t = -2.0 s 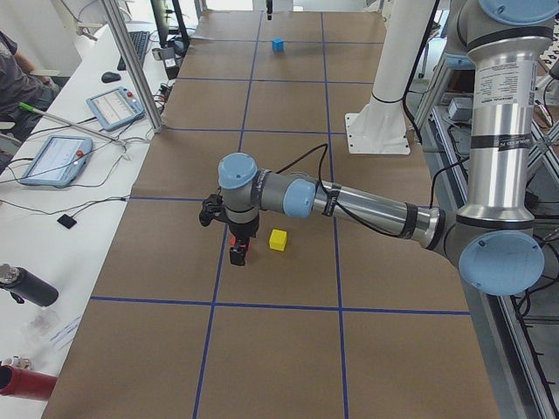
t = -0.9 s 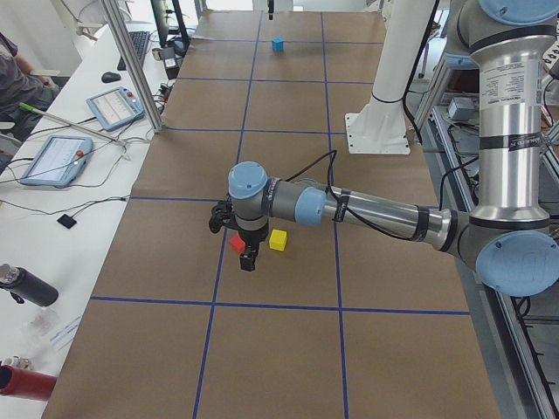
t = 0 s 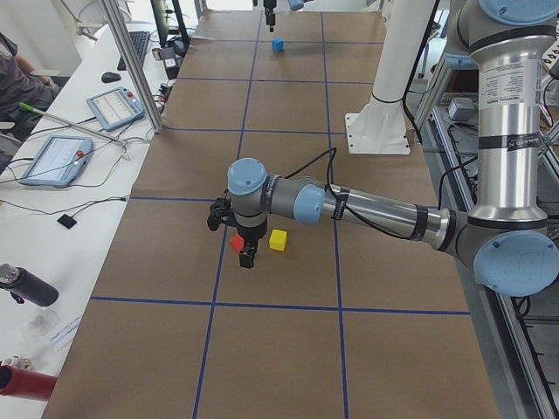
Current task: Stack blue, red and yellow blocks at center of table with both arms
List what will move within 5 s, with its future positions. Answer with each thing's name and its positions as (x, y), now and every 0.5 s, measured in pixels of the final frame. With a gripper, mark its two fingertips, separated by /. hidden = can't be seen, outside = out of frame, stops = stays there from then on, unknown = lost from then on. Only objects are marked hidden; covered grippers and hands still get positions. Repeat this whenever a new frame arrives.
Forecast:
blue block: (278, 44) (278, 44) (277, 44) (275, 44) (272, 44) (267, 50) (261, 69) (260, 97) (259, 114) (259, 118) (259, 123)
robot's right gripper: (273, 34)/(270, 27) (281, 40)/(275, 34) (283, 45)/(276, 40) (283, 48)/(277, 43) (281, 48)/(277, 44) (270, 50)/(267, 46) (265, 75)/(265, 71) (263, 104)/(265, 99) (258, 120)/(260, 114) (258, 125)/(260, 119) (259, 127)/(261, 121)

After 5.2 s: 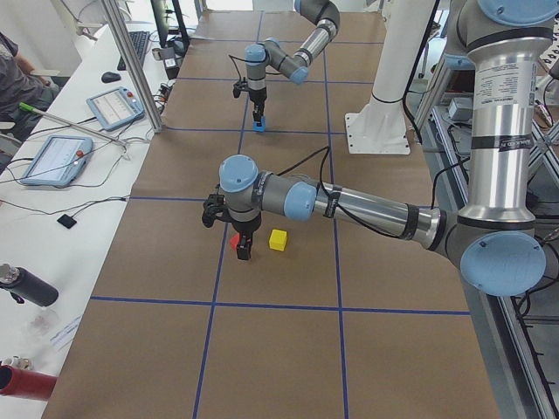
red block: (239, 244) (240, 244) (241, 244) (242, 244) (242, 244) (242, 244) (240, 236) (236, 222) (232, 209) (240, 178) (253, 139)
robot's left gripper: (247, 256)/(253, 229) (247, 256)/(253, 229) (248, 249)/(254, 223) (239, 252)/(250, 230) (228, 250)/(242, 230) (232, 246)/(247, 228) (232, 248)/(248, 231) (235, 249)/(248, 236) (230, 228)/(238, 217) (235, 174)/(239, 164) (253, 137)/(254, 128)
robot's right gripper: (260, 128)/(262, 121) (261, 129)/(263, 120) (259, 124)/(261, 113) (263, 95)/(266, 87) (268, 87)/(270, 80) (269, 87)/(270, 80) (268, 88)/(270, 80) (269, 87)/(270, 80) (270, 84)/(272, 77) (270, 69)/(271, 61) (270, 55)/(270, 48)

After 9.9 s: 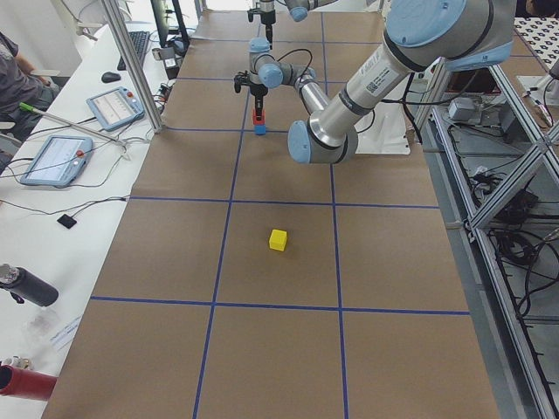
yellow block: (278, 240) (278, 240) (278, 240) (278, 240) (278, 240) (278, 240) (278, 240) (278, 239) (280, 236) (281, 234) (273, 191)
robot's left gripper: (259, 121)/(259, 114) (259, 122)/(260, 113) (260, 120)/(261, 107) (262, 139)/(266, 125) (259, 200)/(269, 184) (256, 237)/(268, 219) (261, 241)/(271, 222) (267, 246)/(275, 225) (270, 249)/(277, 230) (277, 242)/(281, 230) (273, 202)/(276, 190)

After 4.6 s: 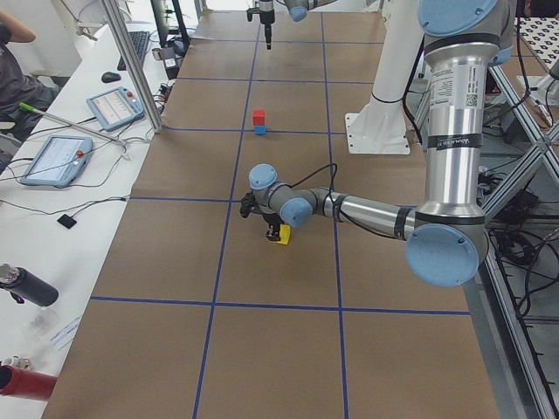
yellow block: (281, 234) (272, 184) (268, 156) (263, 130) (259, 104) stops
robot's left gripper: (278, 240)/(282, 228) (270, 194)/(274, 182) (261, 130)/(264, 121) (255, 102)/(256, 94) (257, 107)/(258, 99) (256, 109)/(257, 102) stops

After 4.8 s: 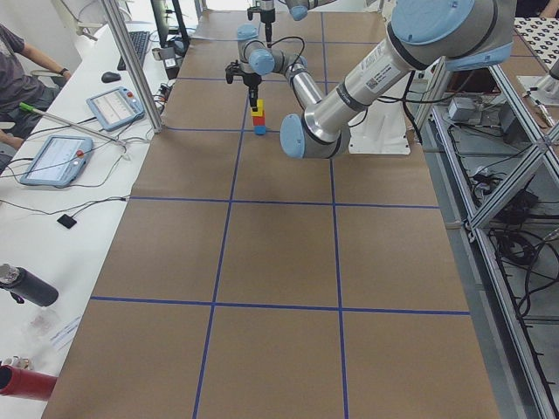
robot's left gripper: (255, 112)/(256, 105) (256, 112)/(257, 105) (257, 113)/(257, 105) (257, 113)/(258, 104) (257, 113)/(258, 100) (260, 115)/(262, 101) (245, 156)/(253, 140) (226, 231)/(238, 209) (220, 270)/(233, 243) (224, 273)/(236, 246) (224, 274)/(236, 246)
robot's right gripper: (271, 51)/(271, 43) (271, 51)/(271, 43) (271, 51)/(271, 44) (271, 51)/(271, 44) (271, 51)/(271, 44) (270, 49)/(270, 42) (270, 35)/(270, 28) (271, 22)/(271, 16) stops

